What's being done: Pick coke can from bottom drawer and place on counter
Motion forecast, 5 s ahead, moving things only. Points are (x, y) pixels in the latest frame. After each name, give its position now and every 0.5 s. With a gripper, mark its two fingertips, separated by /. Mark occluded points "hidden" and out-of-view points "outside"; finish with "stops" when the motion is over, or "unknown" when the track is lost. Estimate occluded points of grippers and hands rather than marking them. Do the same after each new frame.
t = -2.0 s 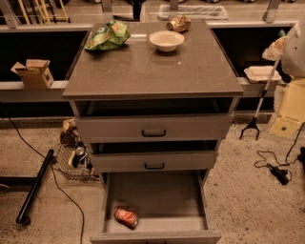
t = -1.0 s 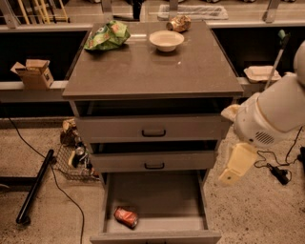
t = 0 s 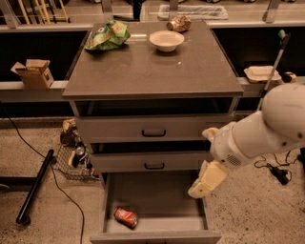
robot gripper: (192, 194)/(203, 133) (182, 197)/(195, 140) (172, 199)/(186, 147) (165, 206)/(176, 155) (156, 213)/(163, 166) (152, 215)/(158, 170) (148, 218)/(156, 175) (142, 220)/(155, 182) (138, 221)/(152, 186) (134, 223)/(148, 188) (130, 224)/(145, 190)

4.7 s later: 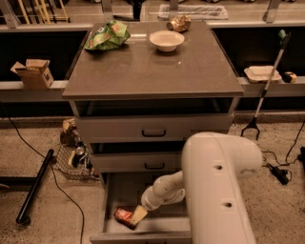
red coke can: (126, 217) (126, 217) (126, 217) (126, 217) (126, 217) (125, 217) (125, 216) (125, 209) (124, 208) (127, 207) (130, 206)
robot gripper: (132, 223)/(147, 189) (129, 224)/(144, 191) (128, 225)/(143, 192) (128, 226)/(142, 193) (127, 226)/(141, 193) (126, 226)/(140, 196) (125, 226)/(138, 198) (127, 221)/(135, 201) (127, 218)/(133, 202) (131, 217)/(136, 201) (134, 217)/(140, 200)

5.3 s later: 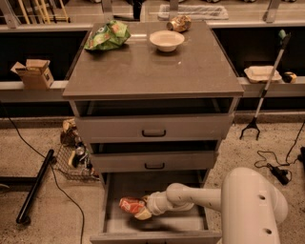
red coke can: (132, 206) (133, 206) (133, 203) (134, 198) (134, 193) (134, 190) (132, 183) (132, 178) (131, 173) (131, 156) (129, 141)
robot gripper: (137, 217)/(142, 199) (137, 217)/(142, 199) (138, 214)/(143, 195) (140, 210)/(143, 189) (142, 205)/(143, 183) (142, 203)/(143, 181) (142, 196)/(142, 173) (141, 191)/(141, 167) (141, 186)/(140, 162) (142, 169)/(140, 144) (141, 154)/(139, 127)

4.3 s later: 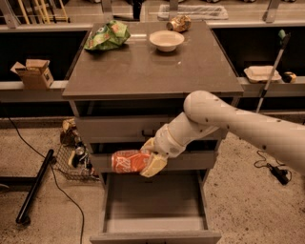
red coke can: (132, 162) (130, 146) (130, 131) (132, 117) (134, 103) (136, 94) (138, 81) (140, 67) (146, 60) (151, 58) (152, 59)
robot gripper: (142, 174)/(141, 150) (141, 159)/(139, 133) (142, 145)/(140, 118) (144, 132)/(143, 105) (146, 119)/(145, 92) (148, 109)/(147, 83) (149, 96)/(150, 71) (151, 81)/(153, 58) (154, 74)/(158, 53) (158, 72)/(162, 52) (158, 73)/(163, 53)

